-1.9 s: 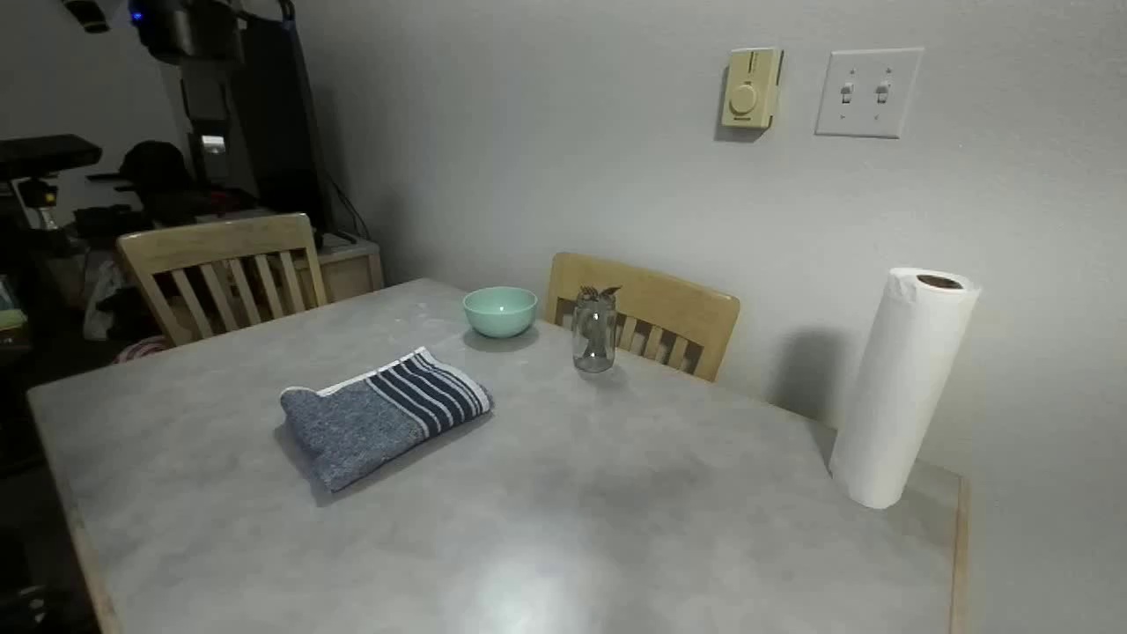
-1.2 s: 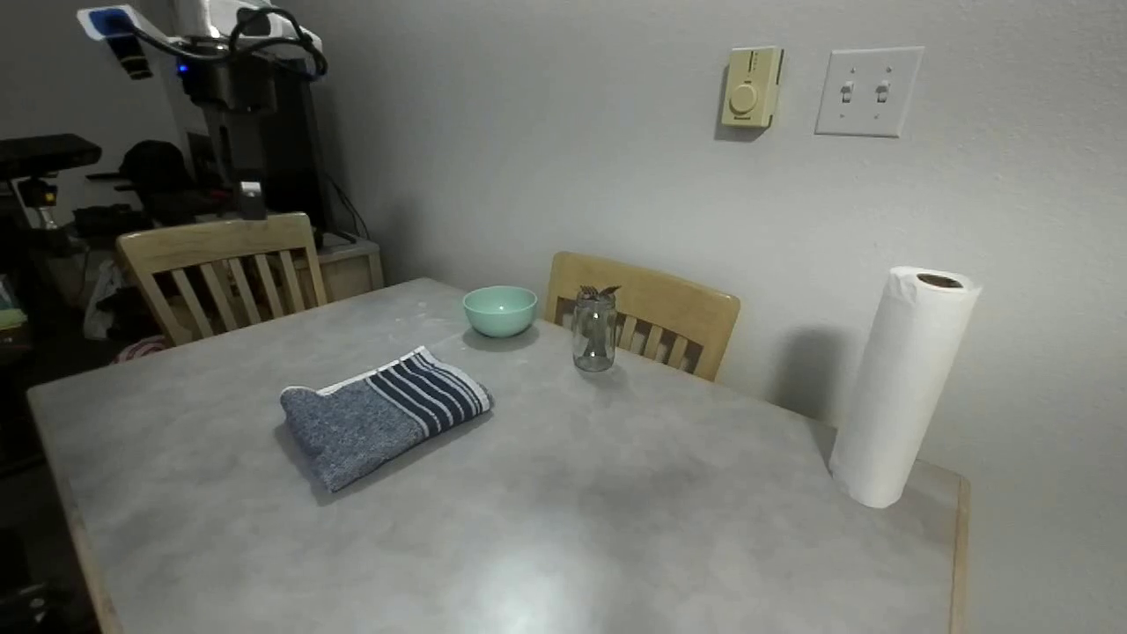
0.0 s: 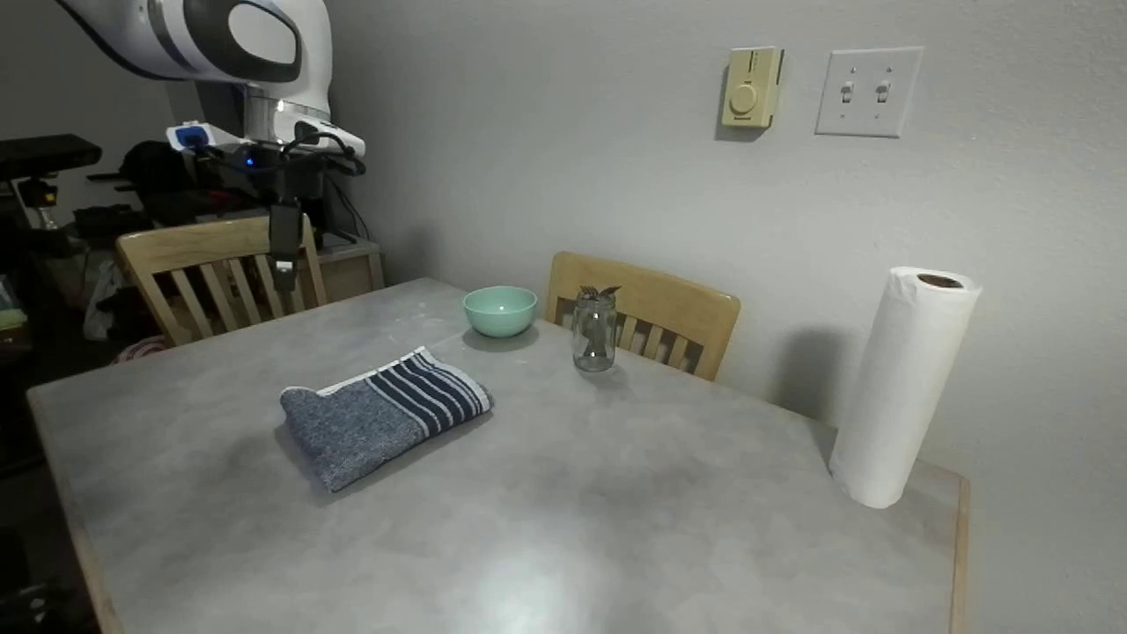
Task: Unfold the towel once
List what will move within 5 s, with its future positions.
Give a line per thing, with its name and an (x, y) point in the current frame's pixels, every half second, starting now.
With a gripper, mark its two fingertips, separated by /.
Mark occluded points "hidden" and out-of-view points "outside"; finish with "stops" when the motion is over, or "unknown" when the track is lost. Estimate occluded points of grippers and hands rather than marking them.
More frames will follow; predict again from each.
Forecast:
gripper: (289, 290)/(290, 277) (289, 315)/(295, 299) (289, 314)/(293, 299) (277, 331)/(282, 316) (254, 352)/(262, 339) (233, 373)/(244, 362) (260, 408)/(259, 399) (277, 404)/(270, 397) (285, 408)/(274, 400) (305, 407)/(286, 396) (300, 414)/(280, 407)

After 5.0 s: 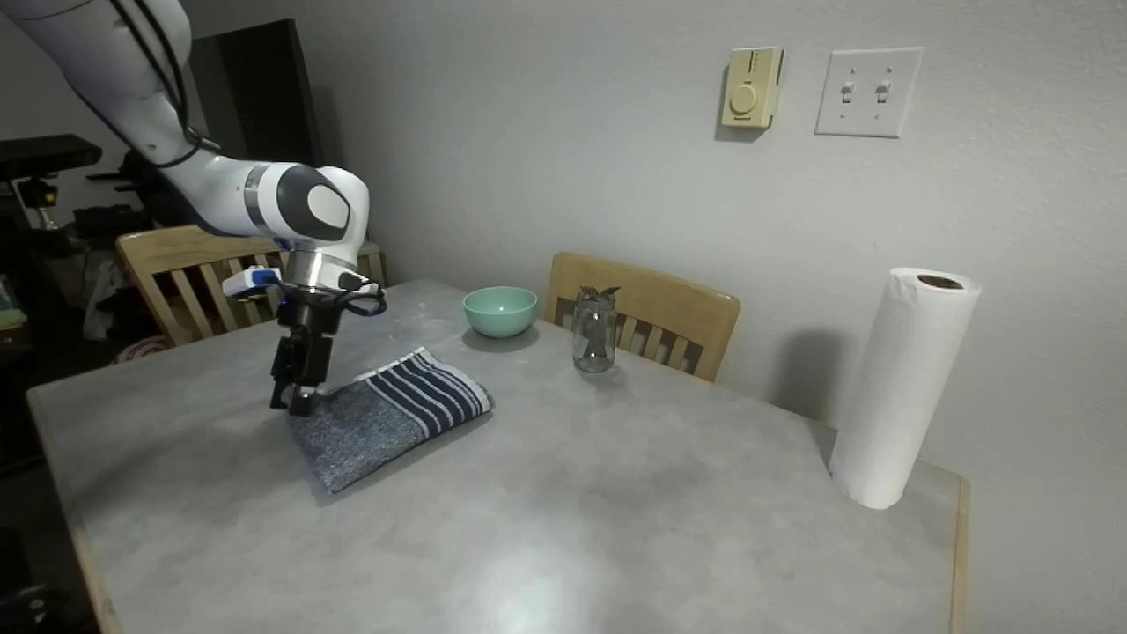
blue striped towel: (382, 417) (382, 417) (382, 417) (382, 417) (382, 417) (382, 417) (382, 417) (382, 417) (372, 410) (357, 402) (350, 402)
gripper: (300, 414)/(280, 407) (306, 408)/(285, 405) (304, 421)/(283, 417) (307, 427)/(286, 423) (318, 404)/(295, 401) (322, 397)/(298, 394) (324, 406)/(300, 403) (321, 411)/(309, 409) (322, 396)/(321, 395) (306, 382)/(304, 382) (300, 387)/(298, 386)

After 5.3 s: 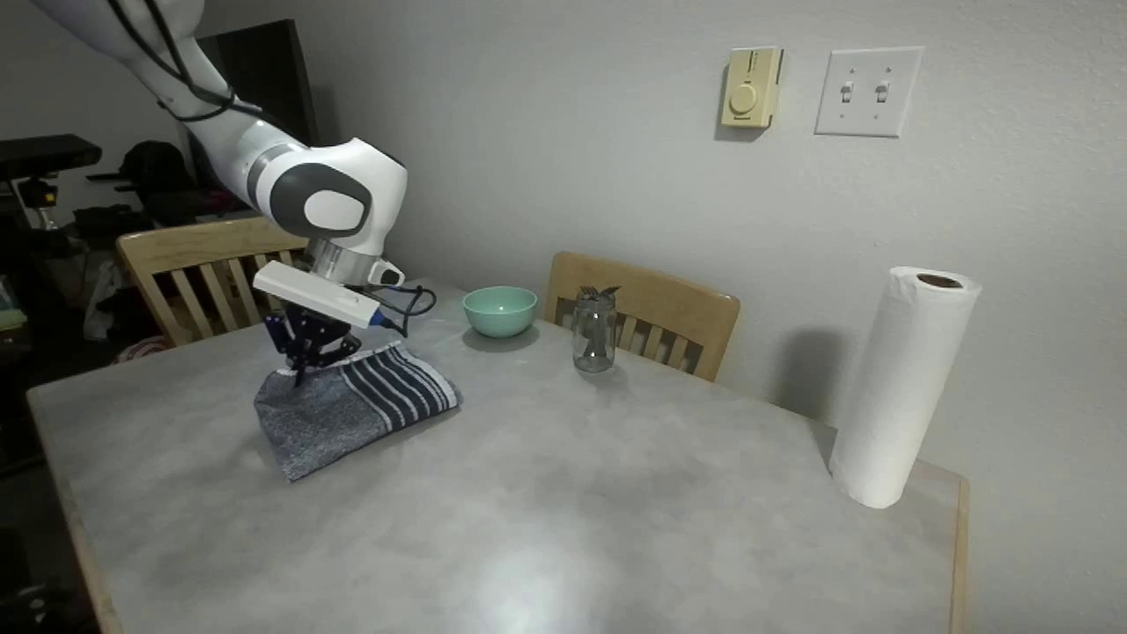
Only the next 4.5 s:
blue striped towel: (349, 405) (349, 409) (349, 412) (350, 417) (350, 423) (354, 424) (363, 430) (380, 451) (387, 467) (387, 467)
gripper: (298, 382)/(296, 381) (301, 380)/(300, 379) (324, 376)/(323, 375) (350, 378)/(349, 377) (361, 402)/(361, 401) (377, 423)/(378, 422) (378, 446)/(379, 444) (380, 467)/(393, 453) (322, 419)/(344, 391) (282, 392)/(300, 369)

